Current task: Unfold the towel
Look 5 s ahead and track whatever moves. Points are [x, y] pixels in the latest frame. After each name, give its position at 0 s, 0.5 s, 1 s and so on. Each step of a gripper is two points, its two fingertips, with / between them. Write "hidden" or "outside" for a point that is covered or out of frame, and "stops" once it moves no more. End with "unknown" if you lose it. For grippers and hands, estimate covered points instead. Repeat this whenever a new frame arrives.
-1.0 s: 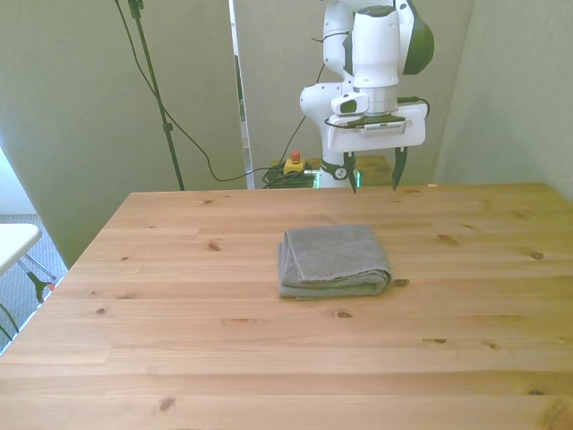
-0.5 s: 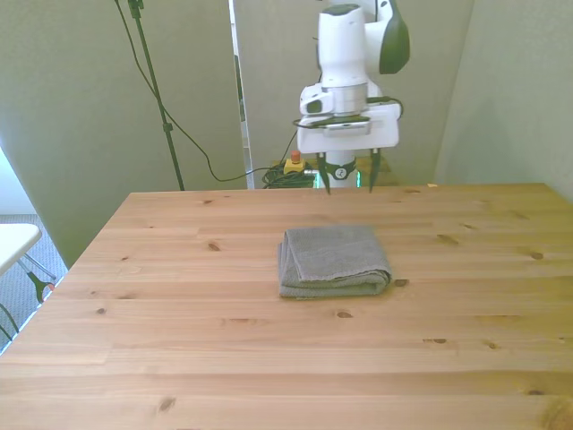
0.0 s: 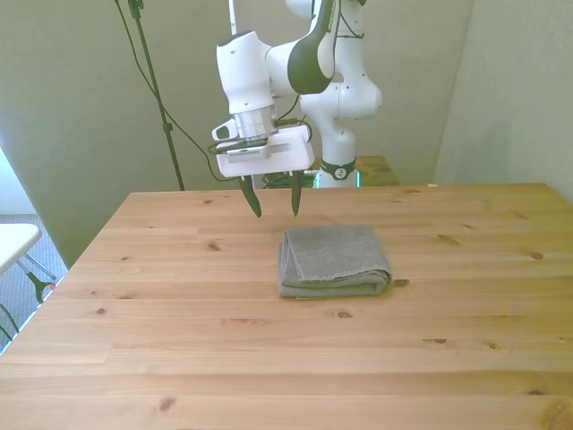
gray towel: [333, 261] [333, 261] [333, 261] [333, 261] [335, 261] [335, 260] [336, 258] [342, 256] [362, 254] [372, 256] [378, 260]
gripper: [261, 213]/[294, 211] [270, 232]/[302, 224] [282, 233]/[314, 221] [285, 237]/[317, 225] [288, 238]/[317, 227] [296, 233]/[306, 229] [300, 222]/[301, 222] [337, 200]/[337, 200] [403, 192]/[403, 192] [419, 188]/[419, 188] [437, 199]/[439, 193]

